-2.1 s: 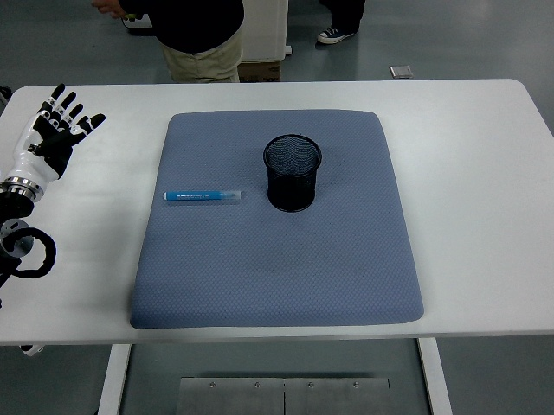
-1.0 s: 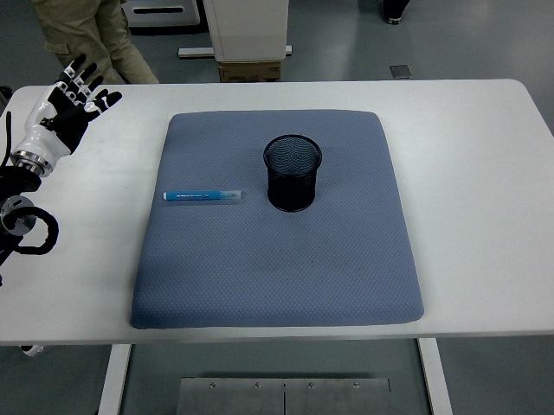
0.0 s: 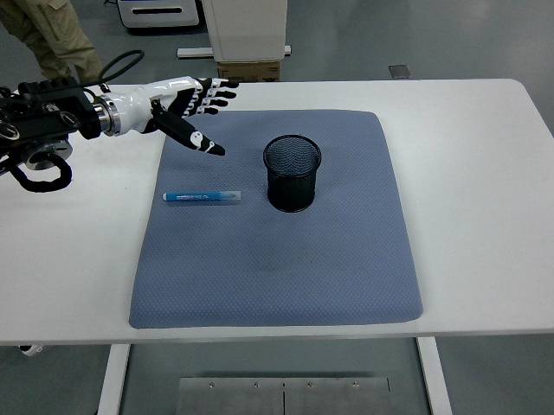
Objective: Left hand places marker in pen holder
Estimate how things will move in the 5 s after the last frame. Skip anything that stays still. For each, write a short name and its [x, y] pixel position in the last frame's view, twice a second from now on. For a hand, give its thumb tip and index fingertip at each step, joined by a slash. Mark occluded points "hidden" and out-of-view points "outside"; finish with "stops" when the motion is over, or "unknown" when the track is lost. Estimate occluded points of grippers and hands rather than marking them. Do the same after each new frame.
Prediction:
black and white robot hand: [223, 153]/[238, 84] [206, 183]/[237, 121] [213, 204]/[248, 145] [213, 220]/[250, 165] [199, 222]/[237, 168] [193, 199]/[229, 140] [191, 195]/[228, 133] [182, 207]/[223, 147] [179, 222]/[216, 176] [194, 213]/[222, 183] [202, 210]/[223, 192]

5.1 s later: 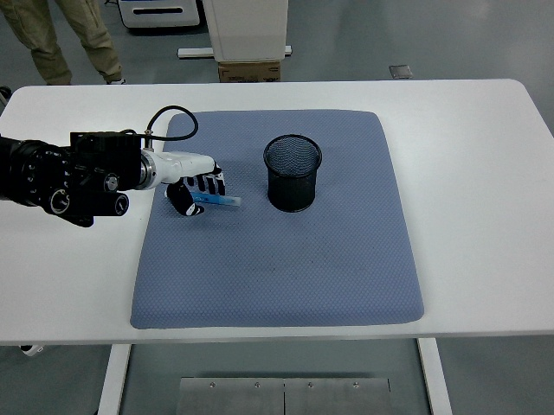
blue marker: [203, 197] [202, 199] [202, 200] [203, 200] [203, 199] [204, 193] [208, 167] [215, 130] [249, 110] [288, 116] [314, 134]
black and white robot hand: [203, 210]/[222, 194] [204, 208]/[221, 196] [207, 209]/[223, 197] [209, 207]/[224, 199] [210, 207]/[224, 199] [211, 200]/[224, 193] [216, 174]/[230, 167] [224, 138]/[238, 130] [257, 117]/[270, 109] [296, 123]/[309, 113] [322, 139]/[335, 127]

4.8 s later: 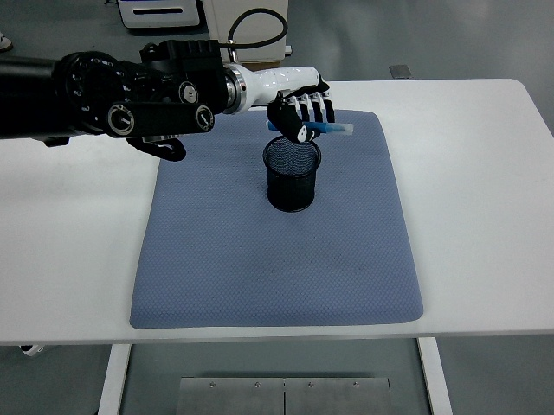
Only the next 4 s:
blue marker: [310, 127] [320, 145] [323, 144] [297, 169] [292, 174] stops
black and white robot hand: [319, 133]/[332, 121] [329, 149]/[340, 137] [331, 148]/[341, 134] [329, 157]/[347, 116] [300, 133]/[314, 62] [235, 96]/[234, 20] [180, 79]/[143, 28] [126, 90]/[90, 58] [109, 109]/[72, 83]

